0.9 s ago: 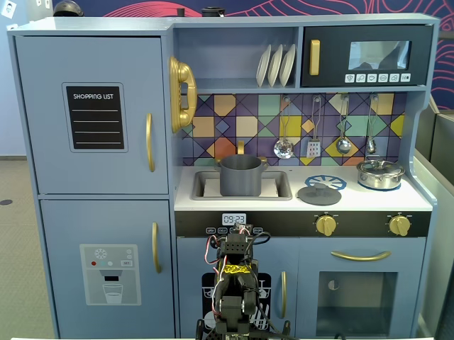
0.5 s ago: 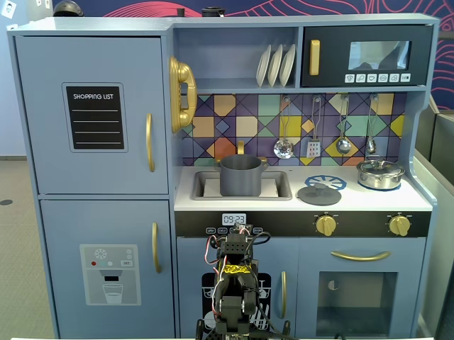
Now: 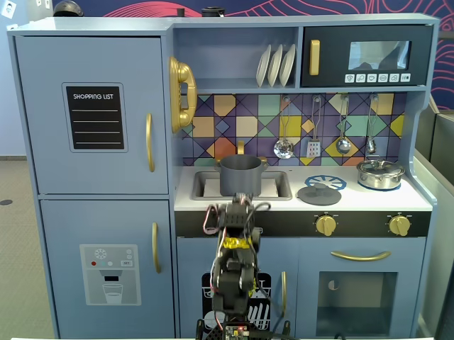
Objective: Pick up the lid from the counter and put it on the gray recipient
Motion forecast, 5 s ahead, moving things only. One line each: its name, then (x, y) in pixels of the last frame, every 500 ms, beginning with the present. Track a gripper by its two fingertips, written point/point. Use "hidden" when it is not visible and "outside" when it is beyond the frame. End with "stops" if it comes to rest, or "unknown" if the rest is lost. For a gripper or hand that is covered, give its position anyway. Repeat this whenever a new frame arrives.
gray round lid: (319, 195) (319, 195) (319, 195) (319, 195) (320, 195) (321, 194) (322, 194) (315, 178) (275, 156) (245, 156) (239, 159)
black robot gripper: (246, 212)/(240, 212) (285, 191)/(273, 192) (313, 187)/(298, 187) (326, 189)/(310, 187) (332, 189)/(316, 187) (336, 190)/(320, 187) (331, 188)/(321, 186) (320, 171)/(314, 170) (279, 148)/(273, 148) (248, 148)/(241, 148) (242, 152)/(235, 152)

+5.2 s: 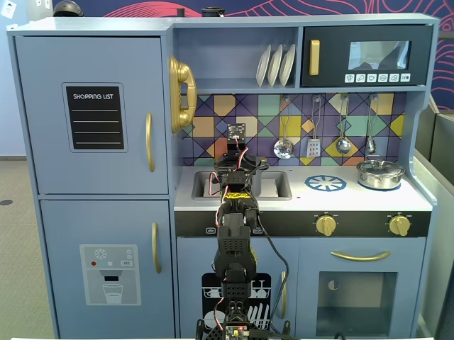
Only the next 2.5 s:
black robot gripper: (242, 152)/(235, 152) (248, 152)/(238, 152) (249, 154)/(237, 154) (250, 155)/(236, 155) (246, 198)/(237, 198) (243, 232)/(238, 232)

